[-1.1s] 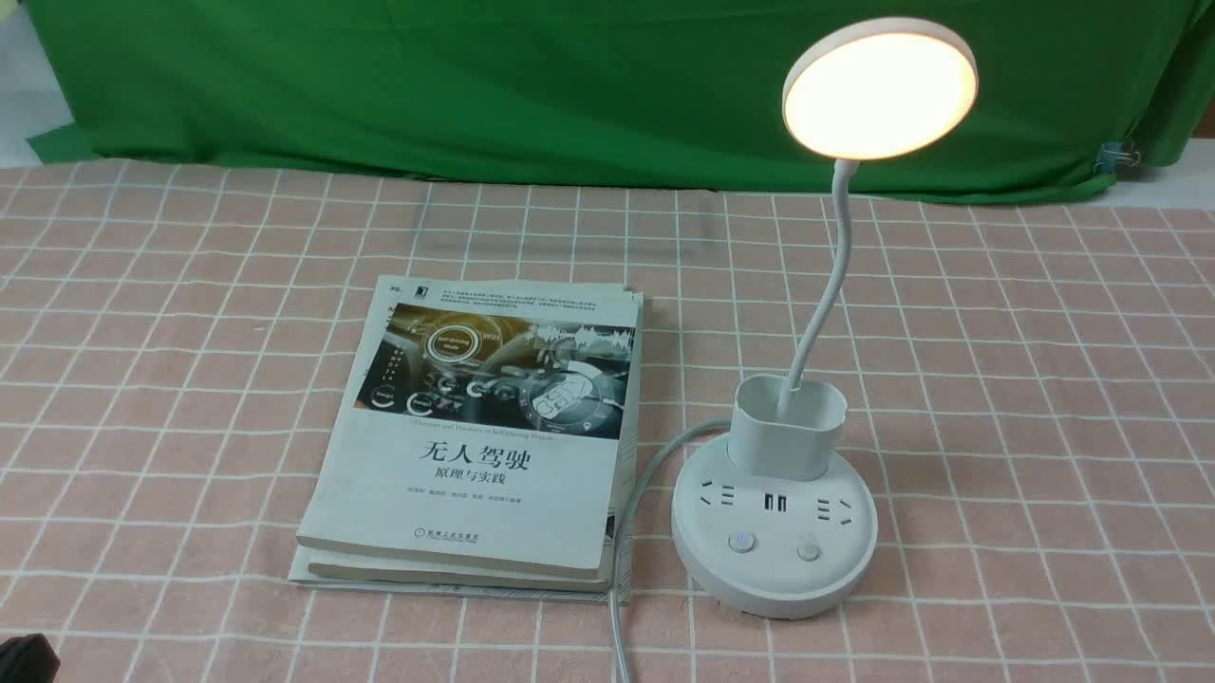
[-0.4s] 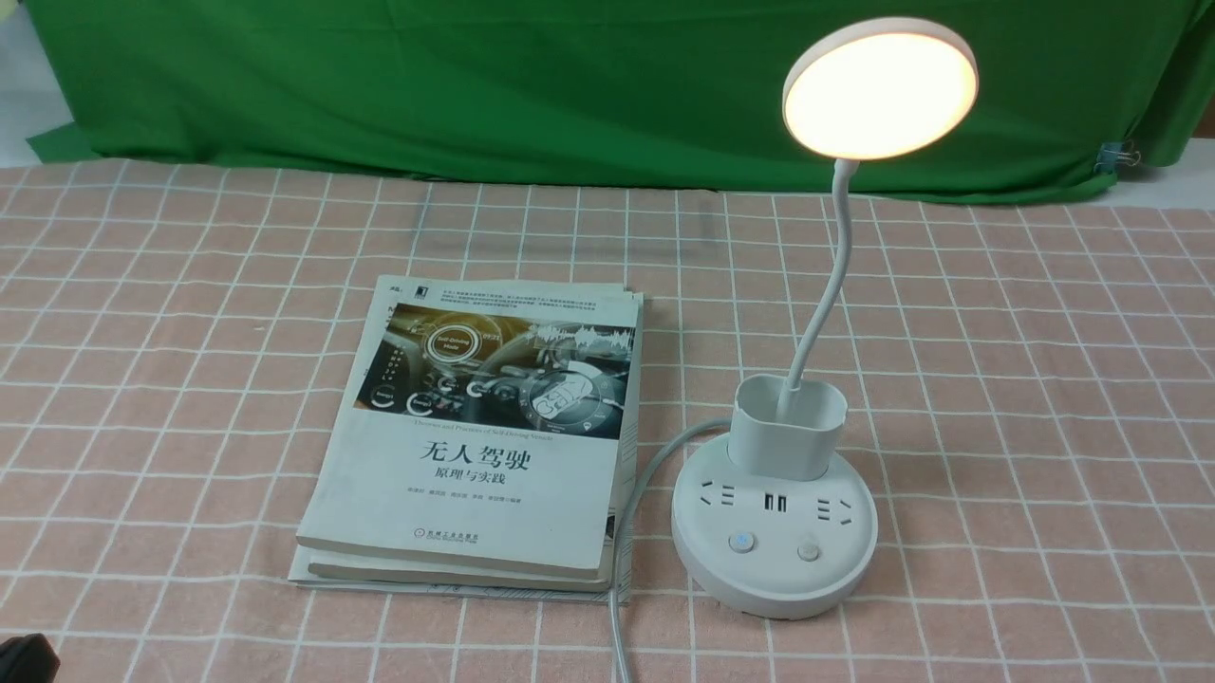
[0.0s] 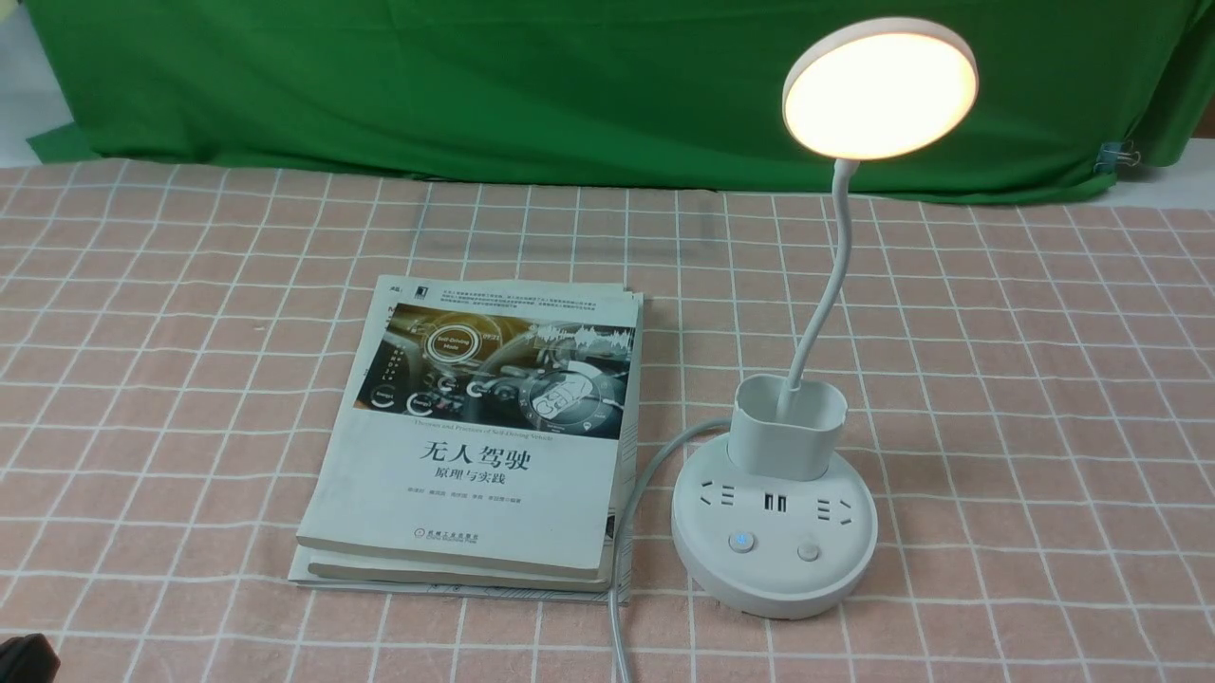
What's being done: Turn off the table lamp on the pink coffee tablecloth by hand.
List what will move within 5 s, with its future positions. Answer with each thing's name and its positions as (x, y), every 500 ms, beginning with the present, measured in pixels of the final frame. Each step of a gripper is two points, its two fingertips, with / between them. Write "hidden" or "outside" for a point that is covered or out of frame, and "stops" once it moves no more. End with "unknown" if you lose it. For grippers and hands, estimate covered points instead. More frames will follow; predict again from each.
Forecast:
robot's right gripper: outside outside outside outside (867, 562)/(873, 560) (783, 493)/(788, 491) (779, 496)/(784, 494) (782, 490)/(787, 488) (778, 468)/(784, 467) (781, 496)/(786, 494) (892, 498)/(898, 495)

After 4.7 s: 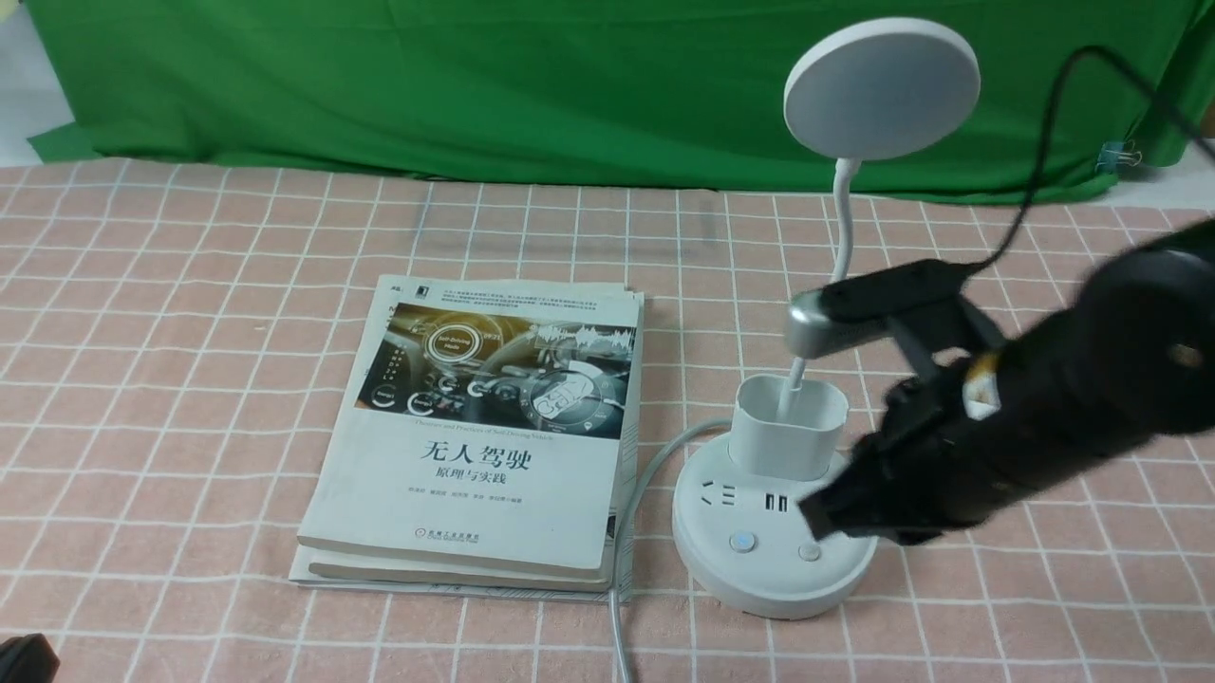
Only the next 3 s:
robot's right gripper: (817, 467)/(823, 465) (899, 443)/(908, 440) (1204, 543)/(1211, 542) outside outside stops

